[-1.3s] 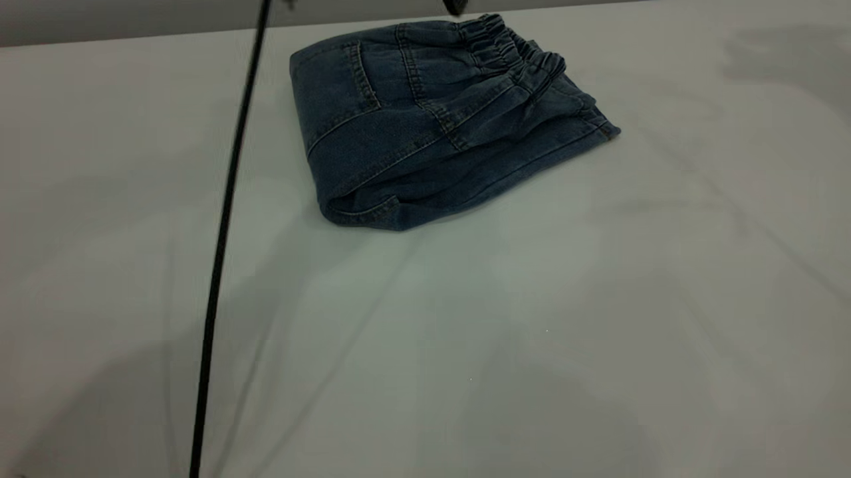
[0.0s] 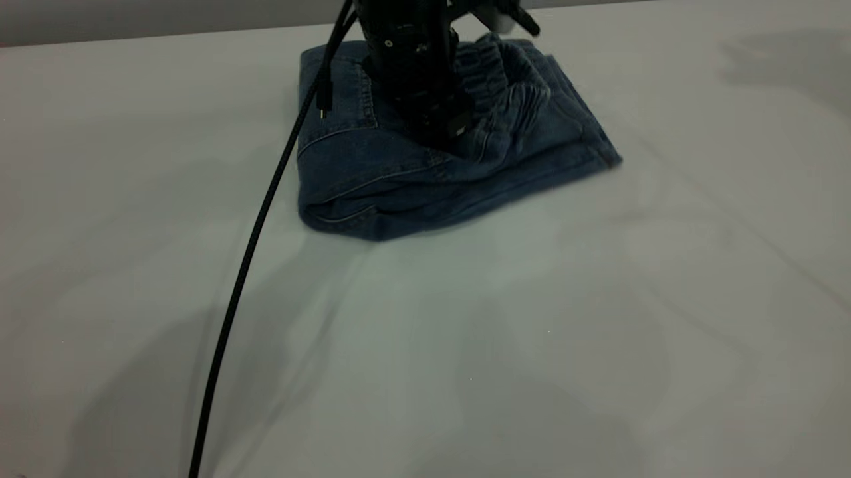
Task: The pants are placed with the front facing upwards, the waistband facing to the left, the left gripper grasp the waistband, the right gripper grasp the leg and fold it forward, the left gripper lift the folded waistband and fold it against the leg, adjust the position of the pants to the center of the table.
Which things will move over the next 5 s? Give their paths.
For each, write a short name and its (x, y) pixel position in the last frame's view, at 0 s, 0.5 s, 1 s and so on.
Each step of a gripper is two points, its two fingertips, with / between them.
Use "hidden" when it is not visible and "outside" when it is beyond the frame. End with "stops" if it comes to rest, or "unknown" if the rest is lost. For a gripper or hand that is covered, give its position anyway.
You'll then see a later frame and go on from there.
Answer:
robot's left gripper: (417, 156)/(442, 193) (408, 163)/(426, 202) outside outside outside stops

